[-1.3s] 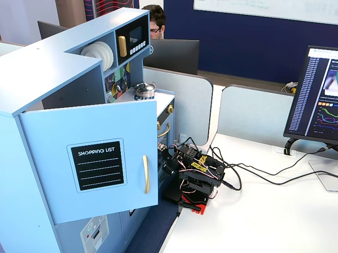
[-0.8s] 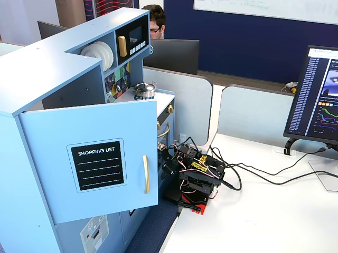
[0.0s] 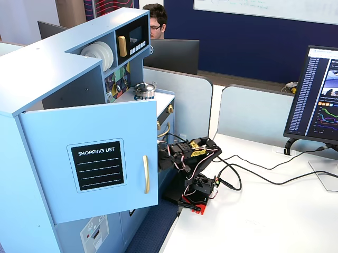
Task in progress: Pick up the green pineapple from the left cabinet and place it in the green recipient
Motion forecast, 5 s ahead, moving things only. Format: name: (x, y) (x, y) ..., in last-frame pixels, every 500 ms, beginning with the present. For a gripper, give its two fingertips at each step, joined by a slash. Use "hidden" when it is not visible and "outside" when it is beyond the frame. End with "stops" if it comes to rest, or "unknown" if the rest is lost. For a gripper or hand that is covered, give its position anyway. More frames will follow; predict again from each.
green toy pineapple: hidden hidden hidden hidden hidden hidden hidden hidden (122, 99) (109, 97) hidden
black robot gripper: (130, 169)/(131, 172) (119, 163)/(120, 170) (108, 157)/(110, 170) (104, 158)/(106, 171) (99, 160)/(102, 172) (101, 156)/(104, 164) (116, 145)/(118, 153) (129, 126)/(129, 134) (122, 101)/(120, 107) (111, 97)/(109, 105) (111, 99)/(114, 109)

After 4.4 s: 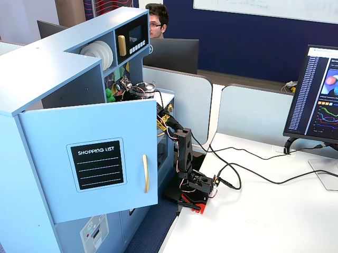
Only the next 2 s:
black robot gripper: (111, 97)/(108, 104) (111, 98)/(113, 108) (119, 116)/(122, 125) (133, 145)/(135, 150) (146, 173)/(147, 176)

